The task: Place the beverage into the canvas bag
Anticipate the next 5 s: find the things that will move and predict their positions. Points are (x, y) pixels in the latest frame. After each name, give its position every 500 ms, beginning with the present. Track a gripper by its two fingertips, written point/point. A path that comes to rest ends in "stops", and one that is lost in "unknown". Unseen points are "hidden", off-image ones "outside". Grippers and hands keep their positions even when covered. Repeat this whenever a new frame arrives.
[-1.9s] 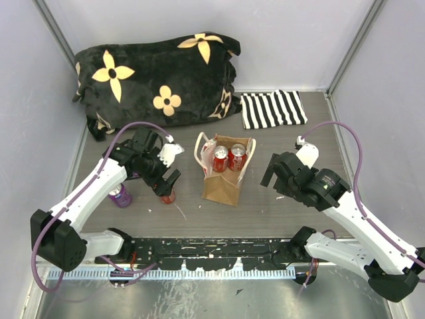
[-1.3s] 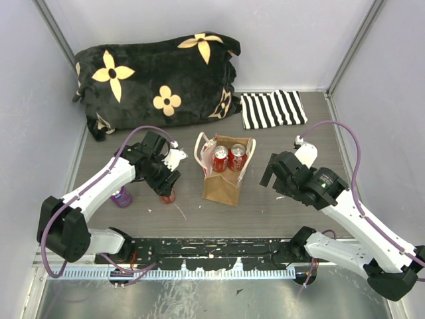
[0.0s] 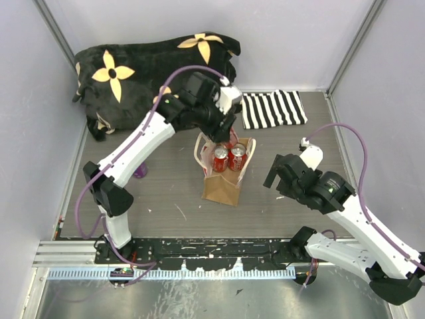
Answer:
red cola can: (227, 137) (232, 158) (229, 162) (230, 166) (232, 170) stops
robot's left gripper: (216, 125)/(227, 137) (223, 143)/(232, 156) (220, 152)/(228, 165) (224, 156)/(232, 169) (227, 161)/(235, 173) (227, 164)/(235, 176) (228, 161)/(239, 178) (228, 154)/(239, 173) (162, 89)/(184, 100) (126, 145)/(147, 153) (123, 156)/(142, 166)
robot's right gripper: (269, 179)/(294, 189) (270, 180)/(295, 190) (270, 181)/(296, 191) (272, 182)/(297, 192) (273, 182)/(299, 192) (273, 182)/(299, 192) (272, 182)/(298, 192) (272, 182)/(298, 192) (267, 179)/(293, 189) (258, 177)/(284, 185) (260, 178)/(286, 186)

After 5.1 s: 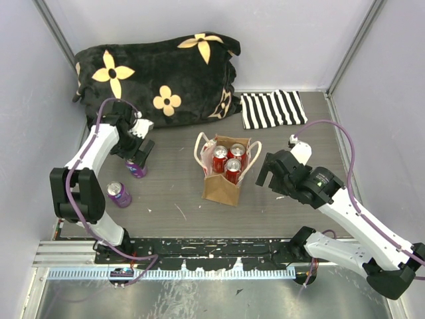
purple soda can: (136, 165) (137, 165) (151, 109) (216, 124) (216, 153) (214, 167) (215, 170) (217, 173) stops
robot's left gripper: (123, 157)/(142, 167) (126, 160)/(140, 167) (135, 106)/(150, 113) (203, 107)/(214, 119) (207, 147)/(215, 160) (203, 157)/(209, 171) (205, 158)/(212, 172) (205, 160)/(213, 174) (206, 163)/(214, 176) (205, 162)/(215, 178) (205, 155)/(215, 172)

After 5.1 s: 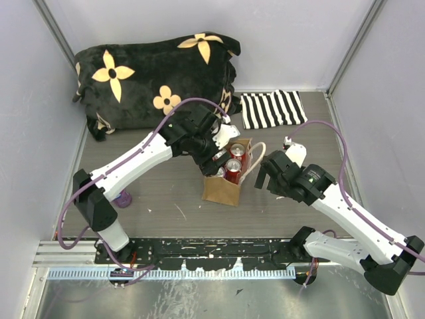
red cola can: (232, 171) (210, 171) (174, 168) (163, 167) hidden hidden (185, 173) (199, 176) stops
purple soda can: (218, 175) (195, 177) (162, 175) (152, 174) hidden hidden hidden (187, 187) stops
brown canvas bag: (225, 170) (200, 170) (167, 168) (158, 167) (159, 167) (166, 167) (182, 173) (193, 176) stops
red cola can: (220, 159) (195, 162) (162, 159) hidden hidden hidden hidden (183, 170) stops
red cola can: (237, 158) (222, 158) hidden (169, 154) (169, 154) hidden hidden hidden (196, 160) stops
robot's left gripper: (205, 154)/(216, 172) (167, 139)/(184, 152) (167, 150)/(183, 161) (155, 152)/(172, 162) (165, 176)/(176, 184) (187, 179)/(187, 179) (210, 183)/(210, 183) (216, 179)/(227, 192) (194, 150)/(209, 169) (126, 149)/(151, 155) (102, 173)/(128, 173)
robot's right gripper: (261, 182)/(287, 189) (261, 177)/(287, 185) (254, 177)/(279, 183) (250, 174)/(276, 179) (248, 175)/(274, 179) (249, 174)/(275, 179) (254, 175)/(280, 181) (260, 176)/(287, 183) (255, 151)/(282, 157) (208, 109)/(232, 107) (158, 130)/(180, 122)

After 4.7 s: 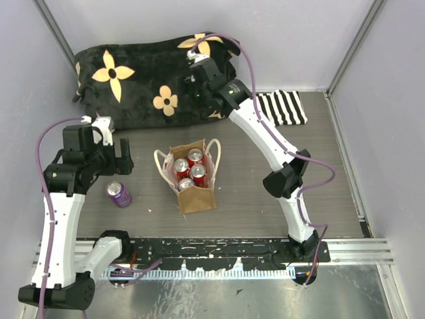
purple soda can: (119, 195) (119, 195) (119, 195) (120, 195) (120, 176) (136, 137) (177, 128) (200, 165) (203, 179) (203, 184) (203, 186)
robot's left gripper: (107, 163)/(133, 163) (102, 173)/(128, 174) (102, 179)/(125, 182) (107, 191)/(129, 196) (111, 191)/(126, 195) (110, 115)/(126, 117) (176, 124)/(188, 133) (187, 156)/(196, 169) (190, 167)/(197, 182) (193, 175)/(198, 190) (195, 177)/(200, 192)
robot's right gripper: (177, 106)/(200, 102) (167, 141)/(188, 134) (184, 128)/(207, 122) (190, 130)/(213, 125) (193, 129)/(217, 125) (201, 130)/(225, 127) (228, 127)/(254, 127) (252, 124)/(278, 129) (254, 129)/(280, 134) stops

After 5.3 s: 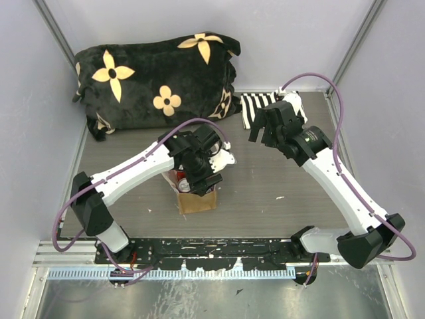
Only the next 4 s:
robot's left gripper: (197, 178)/(202, 194) (198, 179)/(203, 194) (198, 180)/(204, 194) (197, 185)/(203, 198) (197, 185)/(204, 199) (200, 179)/(210, 197) (202, 178)/(211, 196) (201, 171)/(210, 191) (172, 146)/(189, 161)

